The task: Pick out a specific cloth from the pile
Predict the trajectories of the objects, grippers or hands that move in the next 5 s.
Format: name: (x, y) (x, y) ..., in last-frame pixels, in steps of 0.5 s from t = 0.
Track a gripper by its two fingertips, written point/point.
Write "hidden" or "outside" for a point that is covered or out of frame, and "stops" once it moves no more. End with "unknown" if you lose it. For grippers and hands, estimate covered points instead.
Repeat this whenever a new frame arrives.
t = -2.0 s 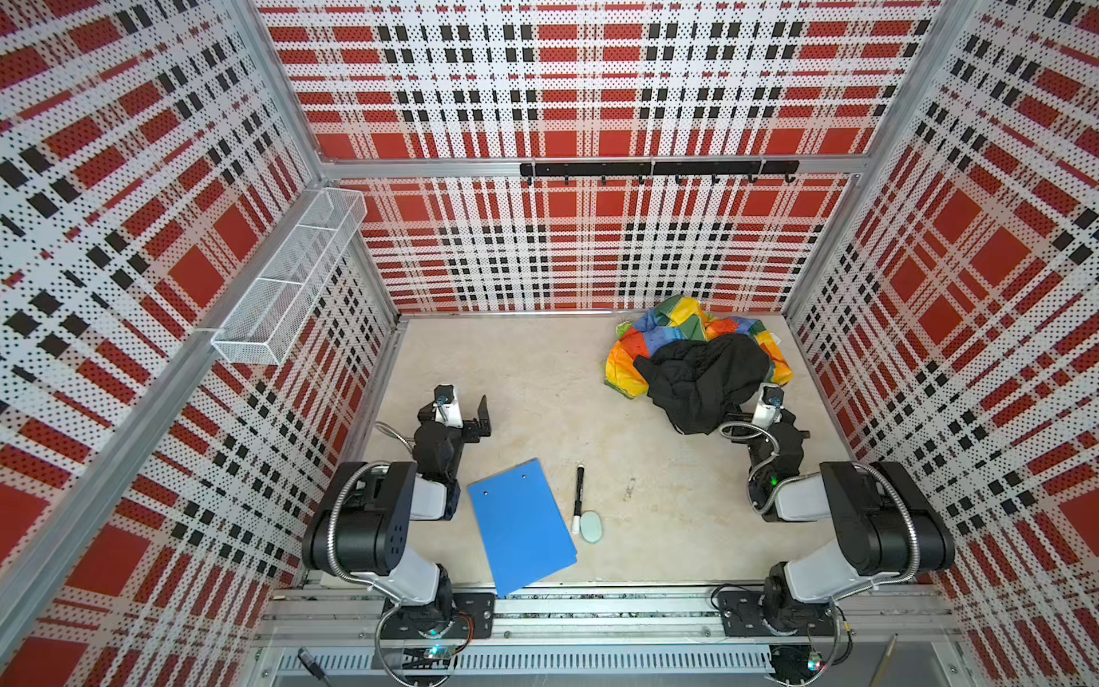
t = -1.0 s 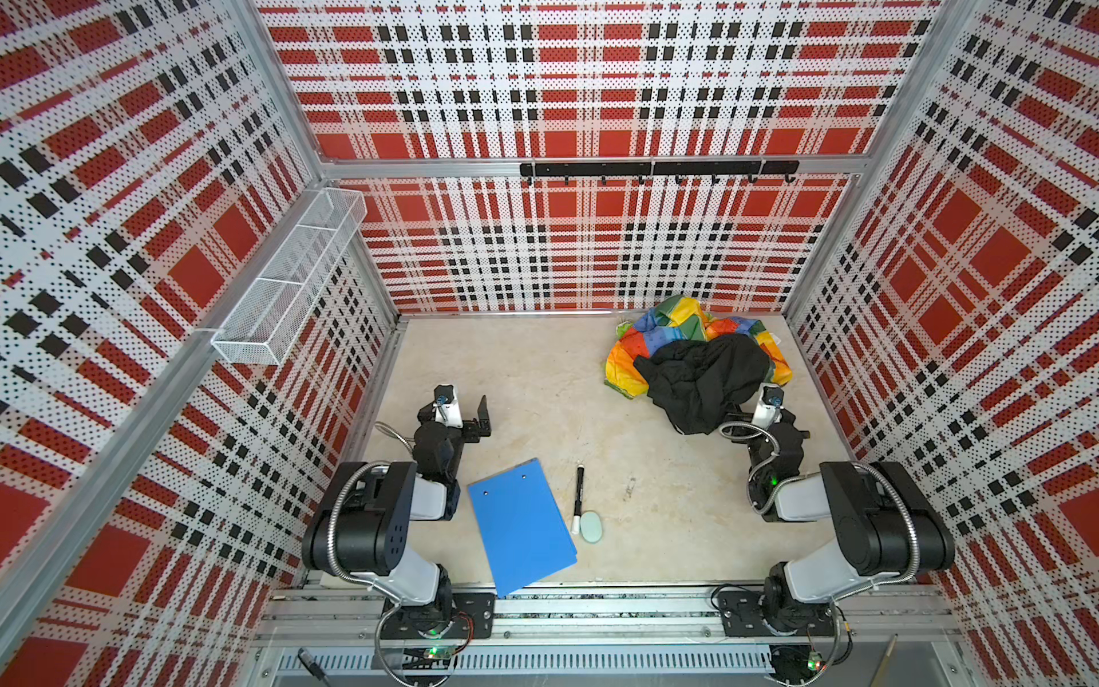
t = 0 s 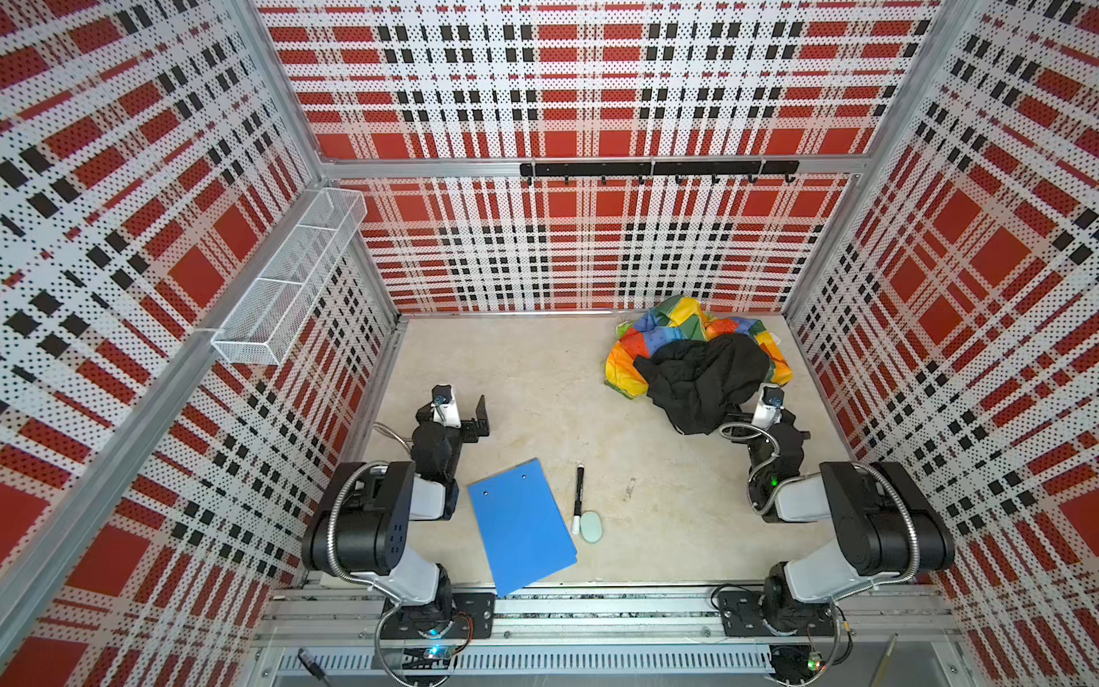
black cloth: (702, 380) (702, 385) (702, 410) (702, 425) (702, 429) (702, 431) (705, 431) (720, 405) (721, 418) (724, 431) (726, 442)
rainbow striped cloth: (690, 345) (690, 345) (690, 345) (690, 345) (690, 345) (690, 345) (688, 347) (680, 354) (677, 356) (677, 361) (678, 368)
left gripper: (438, 395)/(483, 395) (434, 397)/(479, 396) (447, 366)/(495, 366) (508, 321)/(546, 334) (536, 337)/(572, 354) stops
right gripper: (731, 398)/(773, 395) (738, 403)/(781, 401) (756, 385)/(799, 387) (750, 363)/(794, 364) (718, 369)/(755, 363) (697, 385)/(716, 378) (724, 365)/(733, 362) (741, 304)/(748, 302) (709, 323)/(719, 316) (700, 329)/(711, 321) (692, 337)/(703, 328)

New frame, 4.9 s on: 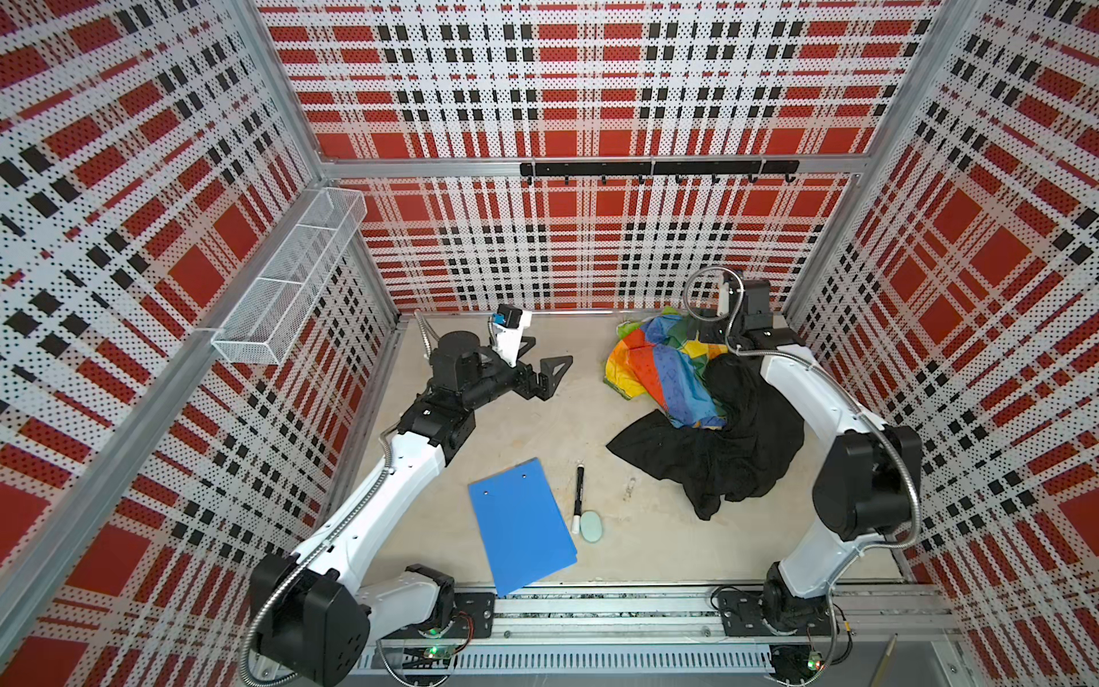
rainbow striped cloth: (677, 366) (683, 375) (704, 392) stops
lime green cloth: (663, 342) (663, 342) (665, 343) (665, 343) (665, 343) (665, 343) (665, 343) (667, 342) (681, 335) (695, 324) (717, 311)
right gripper: (694, 333)/(704, 325) (688, 350)/(696, 343) (701, 397)/(709, 388) (691, 407)/(700, 398) (699, 380)/(713, 364) (717, 328)/(737, 320) (701, 326)/(716, 318) (705, 329)/(712, 324) (709, 309)/(715, 302) (722, 286)/(728, 276) (746, 265)/(755, 251)

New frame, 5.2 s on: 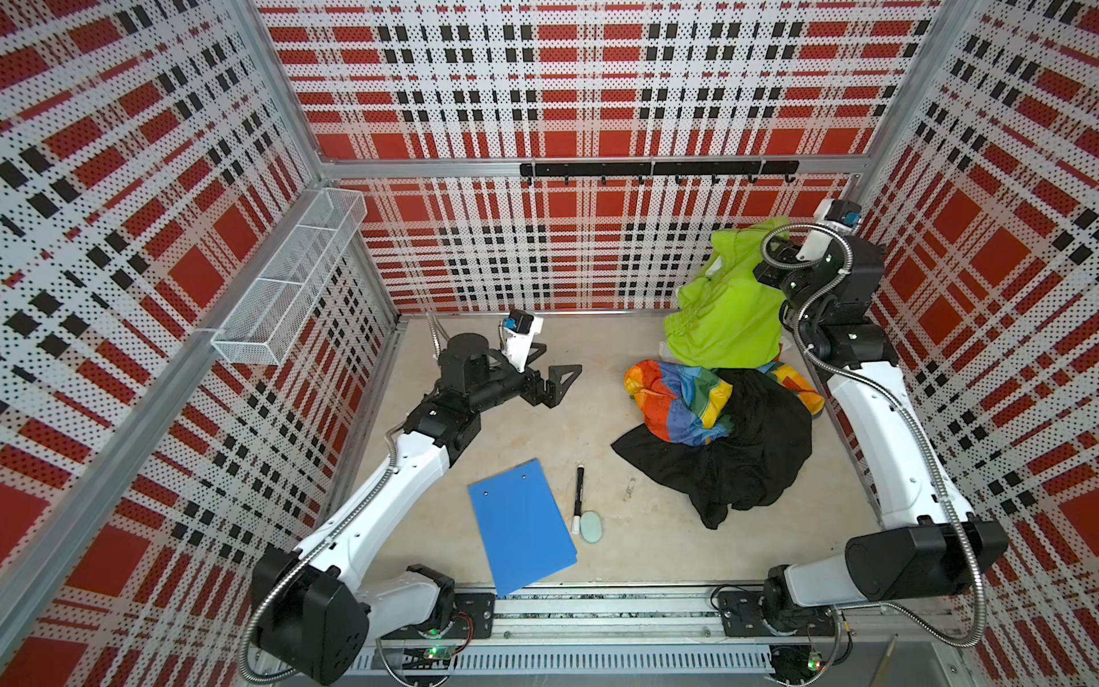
lime green cloth: (728, 306) (752, 303) (743, 292) (704, 301) (659, 331) (630, 359) (573, 358) (505, 340) (487, 316) (500, 335) (496, 348)
left gripper: (548, 345)/(582, 366) (548, 344)/(582, 365) (552, 343)/(585, 366) (574, 343)/(603, 365) (605, 343)/(628, 361) (581, 321)/(590, 329) (529, 276)/(535, 285) (473, 226)/(480, 240) (459, 212)/(467, 228) (460, 227)/(469, 239) (466, 257)/(474, 268)
right gripper: (757, 258)/(768, 242) (784, 211)/(793, 201) (779, 187)/(787, 180) (721, 208)/(729, 201) (639, 247)/(646, 240) (626, 275)/(632, 270) (599, 296)/(613, 290) (564, 312)/(588, 305) (570, 333)/(596, 325) (590, 362)/(619, 354) (601, 380)/(633, 368)

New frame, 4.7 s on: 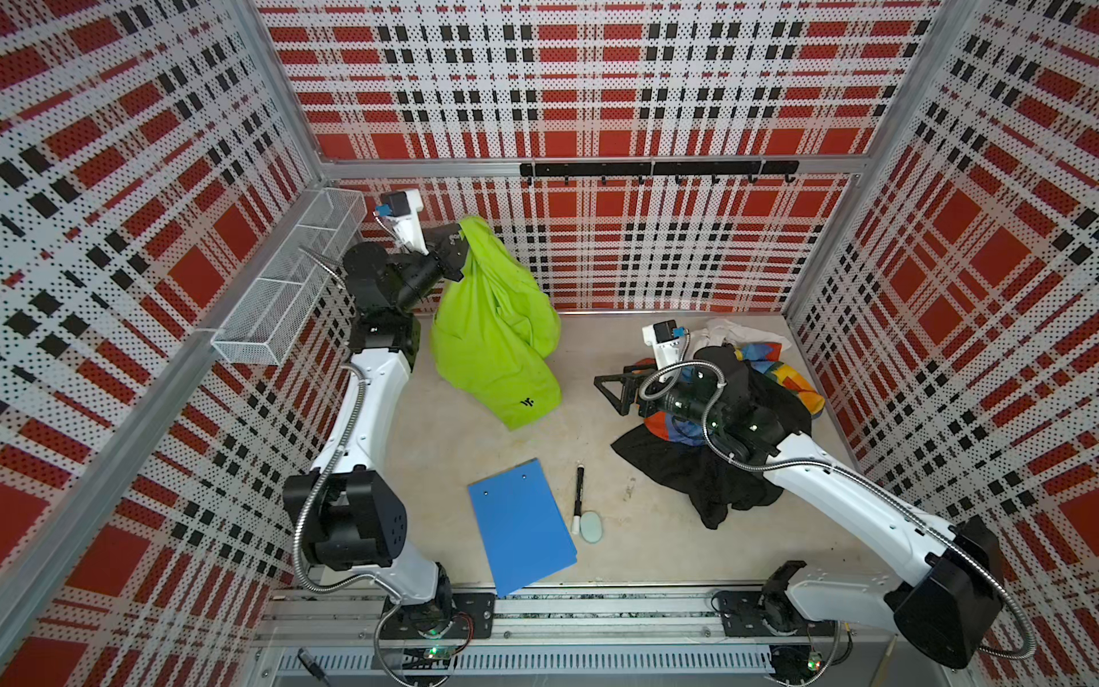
lime green cloth: (495, 328) (497, 362) (500, 388) (510, 394) (519, 398) (521, 396) (522, 394) (521, 383) (520, 376) stops
left gripper: (460, 227)/(469, 239) (470, 277)/(477, 287) (481, 321)/(486, 330) (492, 360)/(498, 369) (505, 392)/(511, 403) (509, 375)/(517, 389) (519, 377)/(533, 402) (532, 377)/(544, 404) (534, 370)/(547, 395) (519, 358)/(536, 380) (478, 375)/(505, 388)
right gripper: (594, 380)/(625, 368) (605, 380)/(638, 369) (611, 380)/(646, 369) (611, 383)/(646, 372) (612, 386)/(646, 376) (614, 388)/(649, 378) (615, 390)/(649, 379) (618, 394)/(653, 383) (623, 401)/(658, 389) (644, 402)/(681, 393) (678, 406)/(716, 399)

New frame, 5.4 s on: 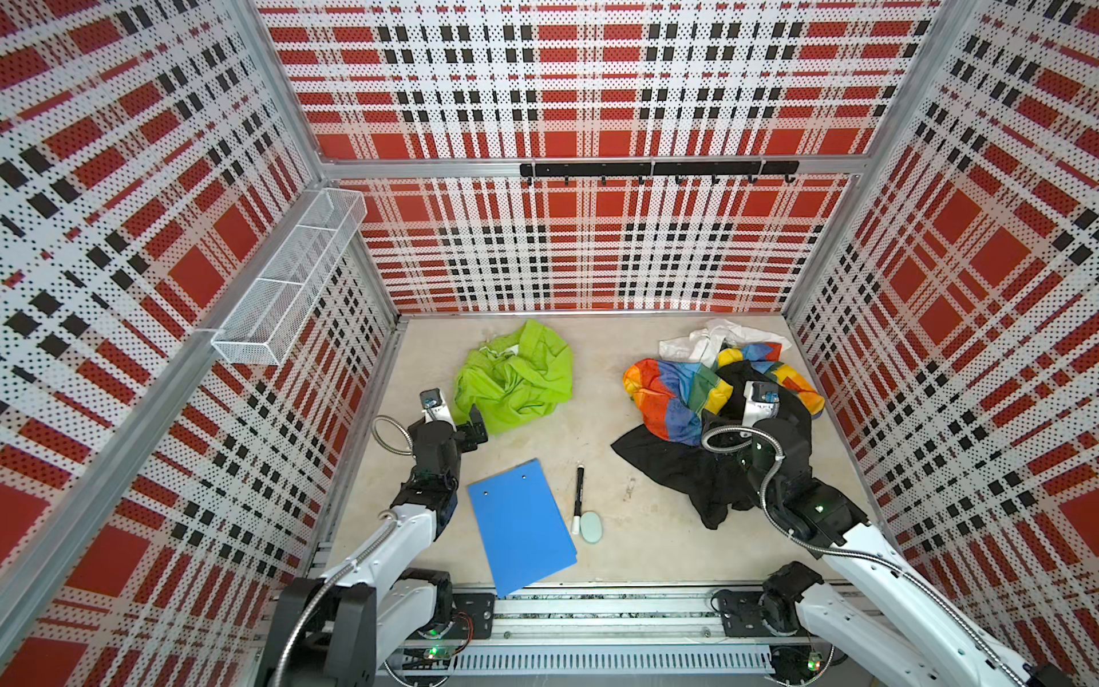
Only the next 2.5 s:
right gripper: (704, 412)/(744, 407) (739, 401)/(780, 397) (746, 402)/(787, 400) (740, 401)/(783, 399) (736, 399)/(778, 397) (733, 397)/(774, 395)

